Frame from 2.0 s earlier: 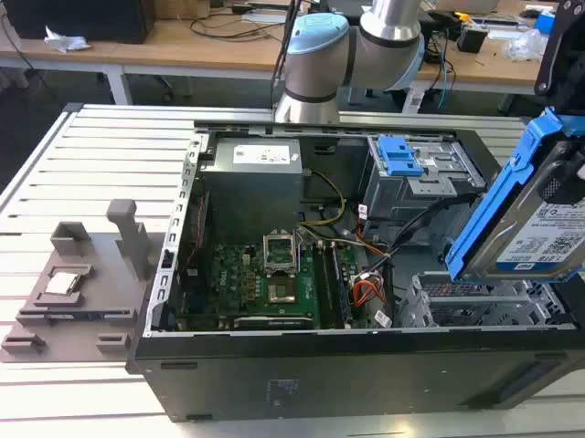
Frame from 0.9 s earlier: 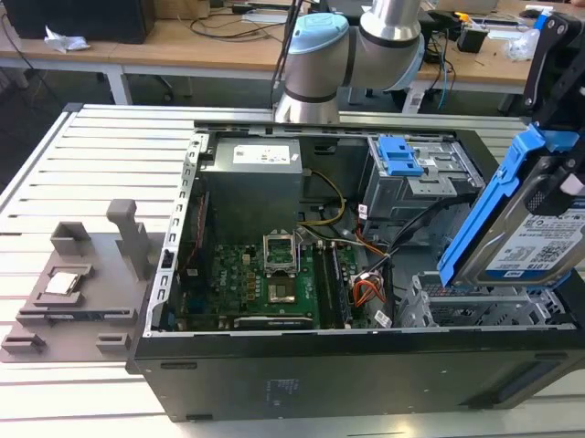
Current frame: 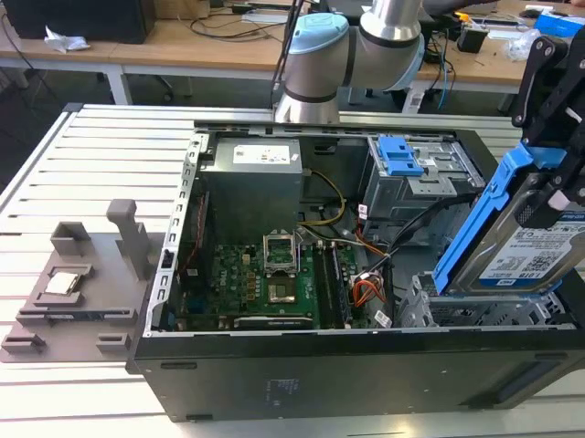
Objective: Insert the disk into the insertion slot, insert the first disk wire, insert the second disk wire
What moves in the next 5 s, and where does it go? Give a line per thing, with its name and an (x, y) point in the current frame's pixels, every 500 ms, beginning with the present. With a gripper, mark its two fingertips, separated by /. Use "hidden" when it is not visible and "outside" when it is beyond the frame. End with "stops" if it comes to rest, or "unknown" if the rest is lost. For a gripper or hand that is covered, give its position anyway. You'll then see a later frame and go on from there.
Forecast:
hard disk in blue caddy: (528, 228) (525, 233) (521, 239) (516, 245) (513, 249) (513, 246) (515, 242) (516, 237) (515, 235) (514, 232) (513, 230)
gripper: (517, 193)/(534, 218) (513, 197)/(531, 222) (509, 203)/(526, 228) (504, 210)/(520, 235) (500, 217)/(516, 242) (498, 221)/(513, 246) (499, 219)/(514, 243) (506, 206)/(522, 231) (506, 200)/(521, 225) (503, 201)/(518, 225) (500, 200)/(515, 223)

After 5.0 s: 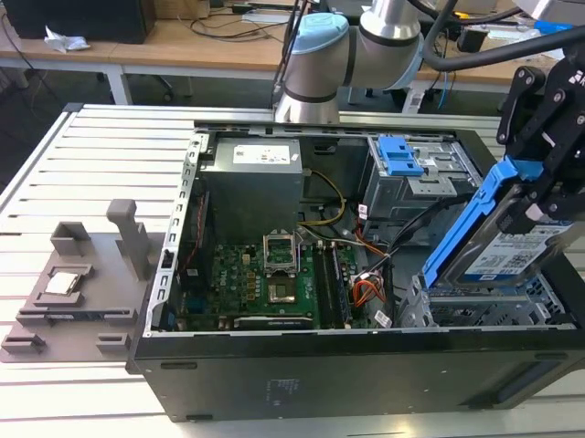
hard disk in blue caddy: (513, 230) (514, 231) (516, 232) (517, 234) (519, 235) (516, 238) (512, 243) (507, 248) (503, 251) (500, 254) (496, 258)
gripper: (500, 200)/(515, 223) (495, 206)/(509, 229) (491, 212)/(505, 235) (504, 205)/(519, 228) (508, 207)/(522, 230) (503, 211)/(517, 234) (497, 217)/(511, 240) (493, 221)/(506, 244) (492, 222)/(505, 245) (481, 223)/(493, 246) (473, 225)/(485, 248)

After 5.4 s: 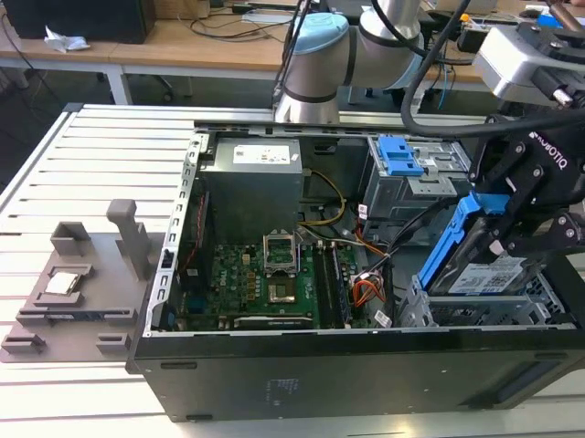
hard disk in blue caddy: (493, 260) (482, 276) (472, 291) (462, 307) stops
gripper: (470, 230)/(482, 253) (466, 236)/(478, 259) (466, 235)/(478, 260) (466, 234)/(479, 261) (470, 246)/(473, 250) (471, 248)/(472, 248) (483, 247)/(483, 247) (508, 243)/(508, 244) (532, 242)/(532, 242) (535, 244)/(535, 245) (537, 247)/(537, 247)

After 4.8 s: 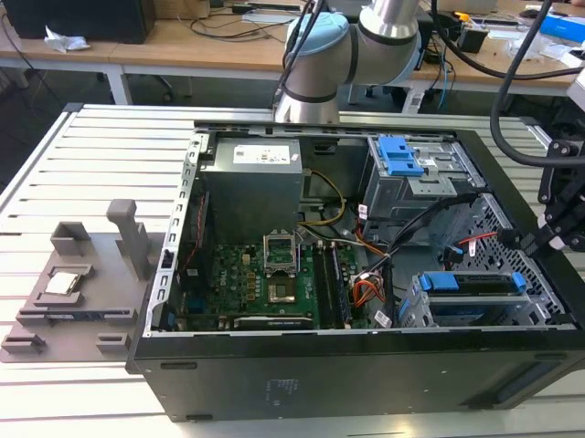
gripper: (537, 247)/(537, 247) (537, 247)/(537, 247) (537, 247)/(538, 247) (538, 246)/(538, 247) (533, 237)/(533, 237) (524, 220)/(524, 220) (522, 216)/(522, 216) (521, 222)/(522, 223) (515, 218)/(515, 218) (513, 220)/(514, 220) (519, 220)/(520, 220)

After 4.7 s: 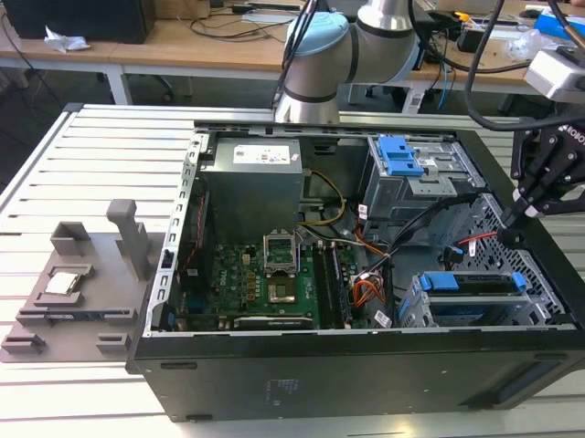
gripper: (517, 220)/(517, 220) (518, 220)/(518, 220) (508, 220)/(508, 221) (503, 215)/(513, 227) (501, 213)/(518, 233) (499, 219)/(516, 239) (498, 221)/(515, 241) (498, 222)/(514, 240) (504, 229)/(508, 234) stops

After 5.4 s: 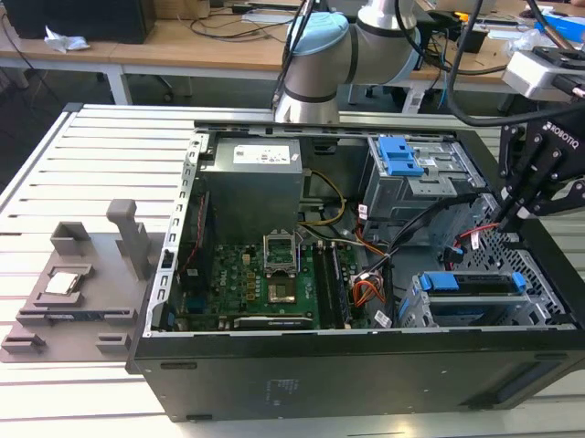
red disk wire with black connector: (475, 233) (464, 233) (456, 233) (455, 231) (457, 236) (460, 243) (463, 249) (466, 255) (466, 259) stops
gripper: (506, 219)/(510, 223) (490, 219)/(493, 224) (482, 220)/(485, 225) (479, 217)/(482, 221) (485, 228)/(488, 233) (494, 243)/(497, 248) (496, 252)/(499, 258) (493, 257)/(496, 262) (493, 260)/(495, 265) stops

